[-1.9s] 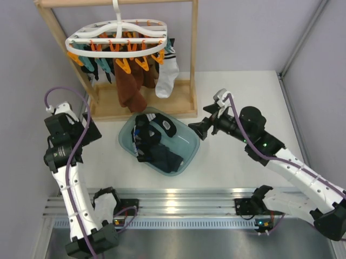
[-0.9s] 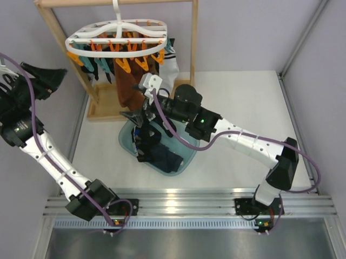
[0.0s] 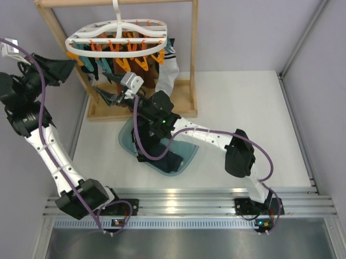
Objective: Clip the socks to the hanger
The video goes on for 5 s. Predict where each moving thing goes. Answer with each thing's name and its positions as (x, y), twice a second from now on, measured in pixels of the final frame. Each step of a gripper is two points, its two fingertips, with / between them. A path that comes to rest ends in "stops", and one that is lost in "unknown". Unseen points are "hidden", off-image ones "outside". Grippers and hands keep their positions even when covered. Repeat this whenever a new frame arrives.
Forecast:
robot's left gripper: (71, 60)/(75, 59) (78, 57)/(82, 56) (78, 59)/(83, 58) (68, 59)/(71, 57) (69, 57)/(72, 55) (76, 57)/(79, 55) (83, 56)/(84, 56) (86, 59)/(86, 59) (91, 61)/(91, 61) (90, 63)/(94, 62) (90, 68)/(98, 67)
robot's right gripper: (92, 86)/(101, 74) (94, 82)/(100, 75) (93, 81)/(99, 74) (93, 81)/(99, 74) (93, 82)/(99, 74) (92, 82)/(98, 75) (92, 83)/(98, 75) (92, 75)/(100, 68) (92, 75)/(100, 67) (97, 69)/(99, 67) (97, 68)/(99, 67)

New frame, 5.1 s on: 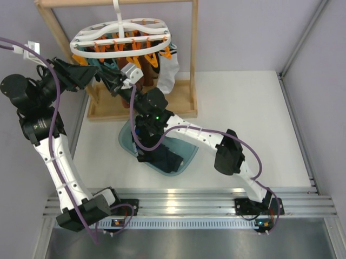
robot's left gripper: (89, 67)/(97, 65) (87, 62)/(94, 60) (94, 59)/(99, 58) (95, 57)/(98, 56) (96, 60)/(99, 59) (97, 62)/(100, 61) stops
robot's right gripper: (96, 69)/(98, 67) (96, 69)/(98, 68) (96, 68)/(98, 66) (96, 80)/(105, 70) (106, 81)/(114, 72) (100, 70)/(106, 63) (101, 77)/(110, 66) (105, 80)/(113, 69) (100, 91)/(103, 84) (100, 86)/(106, 79) (98, 71)/(104, 65)

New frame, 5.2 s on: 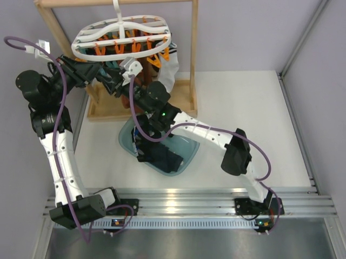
robot's right gripper: (97, 73)/(102, 68) (100, 71)/(102, 69) (100, 72)/(102, 70) (100, 72)/(102, 70) (102, 90)/(113, 76) (139, 123)/(148, 106) (153, 140)/(153, 131) (152, 146)/(148, 136) (153, 147)/(146, 136) (151, 147)/(146, 140) (147, 140)/(147, 140)

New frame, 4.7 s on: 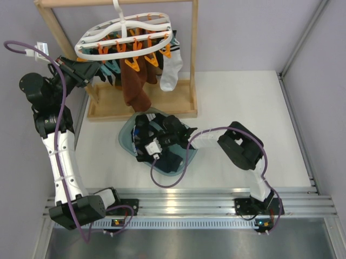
black sock with blue and grey patches: (152, 126) (144, 121) (141, 121) (145, 129) (136, 137) (135, 141) (133, 141) (132, 140) (131, 140) (135, 131) (132, 119)
black sock with blue and grey patches: (144, 145) (140, 145) (140, 147) (145, 150) (145, 151) (146, 152) (145, 153) (145, 154) (145, 154) (142, 151) (143, 151)
robot's left gripper: (99, 62)/(100, 61) (101, 63)/(101, 63) (104, 67)/(104, 67) (104, 67)/(104, 67) (104, 68)/(104, 67) (104, 68)/(104, 67) (104, 68)/(104, 67) (104, 68)/(105, 68) (104, 68)/(105, 68) (104, 68)/(105, 68) (107, 69)/(107, 69)
robot's right gripper: (148, 144)/(148, 143) (139, 126)/(139, 125) (132, 106)/(132, 105) (142, 129)/(142, 128) (138, 144)/(137, 139) (138, 150)/(137, 137) (133, 154)/(129, 140) (133, 157)/(128, 141) (128, 149)/(126, 144) (126, 118)/(126, 118) (125, 100)/(125, 99)

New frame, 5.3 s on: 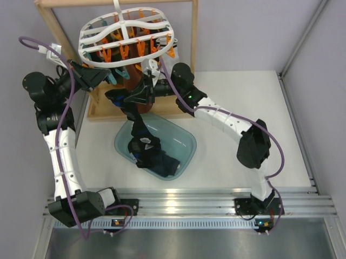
black sock with blue and grey patches: (130, 112) (132, 112) (133, 113) (133, 113) (132, 111) (132, 110) (130, 107) (130, 105) (131, 103) (128, 103) (119, 105)
robot's left gripper: (108, 70)/(109, 70) (110, 70)/(110, 70) (110, 70)/(111, 70) (111, 70)/(111, 70) (111, 70)/(112, 70) (112, 71)/(112, 71) (112, 71)/(113, 71) (110, 75)/(116, 76) (104, 72)/(113, 73) (107, 74)/(114, 75) (110, 79)/(116, 81)
robot's right gripper: (124, 99)/(124, 98) (126, 97)/(126, 97) (126, 97)/(126, 97) (125, 97)/(124, 97) (125, 96)/(125, 96) (125, 94)/(125, 93) (123, 88)/(123, 88) (124, 86)/(124, 85) (130, 93)/(130, 84) (143, 89)/(147, 77) (141, 79)/(144, 67)

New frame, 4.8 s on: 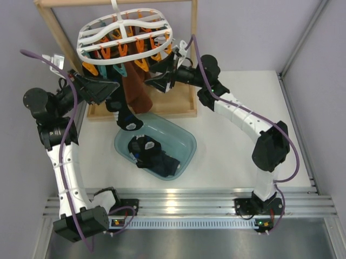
black sock with blue and grey patches: (121, 105) (116, 105) (113, 104) (111, 105) (110, 107) (110, 106) stops
robot's left gripper: (111, 79)/(117, 82) (103, 74)/(108, 73) (102, 70)/(107, 68) (104, 66)/(106, 65) (105, 65)/(105, 65) (105, 68)/(105, 68) (104, 68)/(104, 68) (105, 68)/(105, 68) (104, 68)/(105, 68) (101, 69)/(109, 65) (103, 66)/(111, 63)
robot's right gripper: (144, 81)/(149, 69) (137, 87)/(140, 78) (132, 87)/(136, 77) (120, 84)/(124, 73) (120, 87)/(126, 78) (116, 94)/(121, 81) (111, 82)/(118, 69) (109, 80)/(115, 68) (109, 70)/(110, 67) (109, 71)/(110, 69) (110, 72)/(111, 70)

